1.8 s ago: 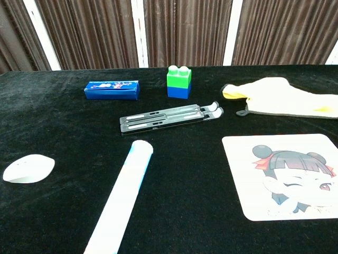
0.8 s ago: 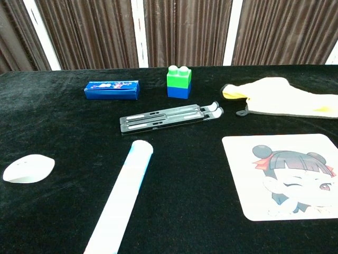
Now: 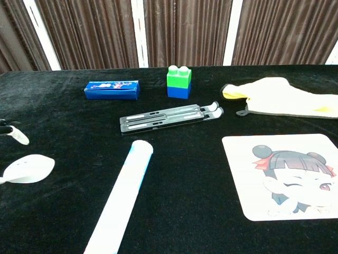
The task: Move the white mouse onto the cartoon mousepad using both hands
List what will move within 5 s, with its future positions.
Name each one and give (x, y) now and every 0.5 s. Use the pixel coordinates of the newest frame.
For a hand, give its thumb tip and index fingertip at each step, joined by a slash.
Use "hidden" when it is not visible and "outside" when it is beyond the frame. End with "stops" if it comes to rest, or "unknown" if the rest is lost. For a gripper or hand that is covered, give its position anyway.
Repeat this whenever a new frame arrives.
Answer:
white computer mouse: (29, 169) (29, 169) (32, 165) (45, 143) (76, 117) (124, 102) (167, 104) (187, 116) (187, 130) (188, 136) (189, 137)
left robot hand: (5, 180)/(27, 143) (19, 184)/(38, 152) (25, 177)/(42, 151) (37, 156)/(54, 129) (69, 127)/(84, 103) (119, 111)/(130, 90) (164, 113)/(172, 93) (184, 125)/(191, 105) (184, 139)/(190, 119) (183, 143)/(192, 109) (145, 127)/(158, 78)

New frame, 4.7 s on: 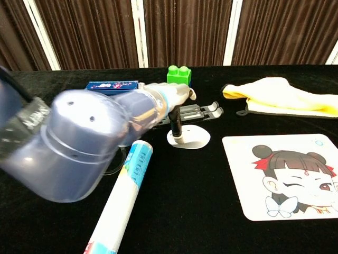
white computer mouse: (189, 137) (189, 137) (189, 137) (189, 137) (189, 137) (189, 137) (189, 137) (189, 137) (188, 136) (187, 132) (200, 122)
left robot hand: (183, 141)/(194, 98) (119, 118)/(134, 65) (85, 106)/(102, 47) outside outside outside outside outside outside outside outside
right robot hand: outside outside outside outside (337, 124)/(318, 71) (221, 133)/(210, 84) (198, 141)/(189, 101) (192, 150)/(185, 118) (191, 148)/(186, 120) (190, 145)/(187, 120) (202, 135)/(201, 110)

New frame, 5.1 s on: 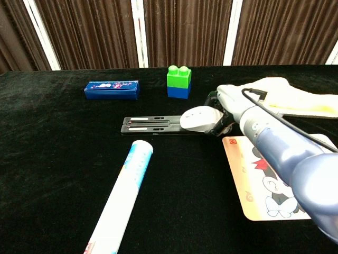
white computer mouse: (203, 119) (222, 107) (253, 116) (277, 131) (296, 141) (305, 153) (294, 173) (294, 174) (293, 175) (297, 175) (309, 174)
right robot hand: (204, 132)/(205, 108) (223, 122)/(223, 97) (254, 132)/(259, 104) (277, 146)/(281, 117) (295, 156)/(299, 126) (304, 169)/(309, 140) (298, 189)/(299, 159) (288, 186)/(288, 141) (270, 177)/(270, 130) (270, 175)/(272, 133) (280, 164)/(284, 125)

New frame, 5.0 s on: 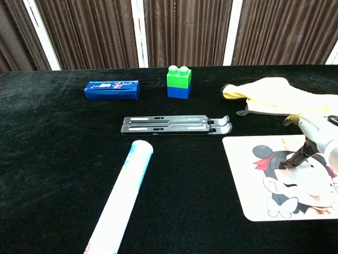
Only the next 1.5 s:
right robot hand: (280, 164)/(284, 125) (268, 155)/(269, 114) (302, 132)/(294, 81) outside

